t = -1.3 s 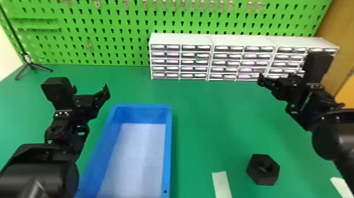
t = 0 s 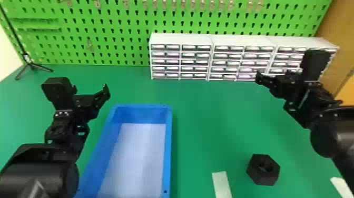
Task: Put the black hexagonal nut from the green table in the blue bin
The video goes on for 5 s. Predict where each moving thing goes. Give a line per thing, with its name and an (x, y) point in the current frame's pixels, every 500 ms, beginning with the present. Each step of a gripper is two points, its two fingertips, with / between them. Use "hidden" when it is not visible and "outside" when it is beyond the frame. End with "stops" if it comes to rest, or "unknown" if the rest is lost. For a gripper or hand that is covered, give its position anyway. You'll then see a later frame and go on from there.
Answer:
robot's left gripper: (75, 86)/(104, 85) (75, 86)/(104, 85) (75, 86)/(104, 85) (74, 87)/(103, 86) (71, 88)/(100, 87) (69, 88)/(99, 86) (69, 88)/(99, 86) (67, 89)/(97, 87) (64, 87)/(94, 86) stops
robot's right gripper: (258, 72)/(284, 72) (258, 73)/(285, 72) (259, 75)/(286, 75) (263, 85)/(289, 85) (268, 108)/(294, 109) (280, 124)/(306, 125) (274, 136)/(299, 134) (275, 152)/(298, 146) (279, 164)/(296, 151) (288, 172)/(301, 153) (290, 174)/(301, 154)

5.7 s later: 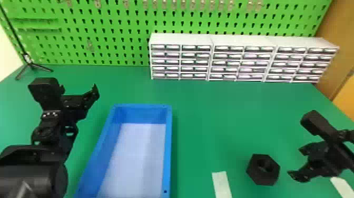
black hexagonal nut: (263, 170) (263, 170) (263, 170) (263, 170) (263, 170) (263, 169) (262, 167) (262, 161) (257, 153) (229, 141) (201, 129)
robot's right gripper: (288, 174)/(299, 153) (286, 172)/(297, 152) (272, 165)/(283, 145) (264, 164)/(275, 144) (262, 165)/(272, 146) (260, 165)/(271, 147) (260, 161)/(265, 153) (262, 160)/(265, 155) (259, 148)/(262, 144) (236, 140)/(238, 136) (201, 124)/(203, 119)

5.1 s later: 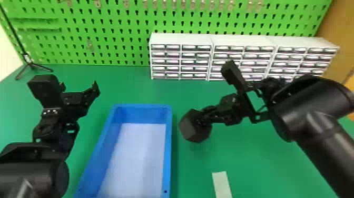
black hexagonal nut: (195, 126) (167, 127) (142, 131) (134, 140) (131, 139) (127, 132) stops
robot's right gripper: (195, 121)/(197, 116) (161, 115)/(164, 110) (141, 124)/(143, 118) (132, 133)/(134, 127) (134, 138)/(138, 121) (138, 140)/(145, 113) (139, 137)/(147, 110) (153, 118)/(164, 97) (179, 97)/(194, 82) (199, 90)/(217, 80) (216, 87)/(237, 84)

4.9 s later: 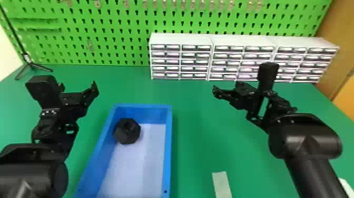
robot's left gripper: (62, 84)/(92, 82) (63, 84)/(93, 82) (66, 83)/(95, 82) (72, 84)/(101, 82) (74, 86)/(103, 85) stops
robot's right gripper: (213, 86)/(234, 83) (224, 89)/(248, 88) (232, 91)/(257, 91) (232, 96)/(258, 97) stops

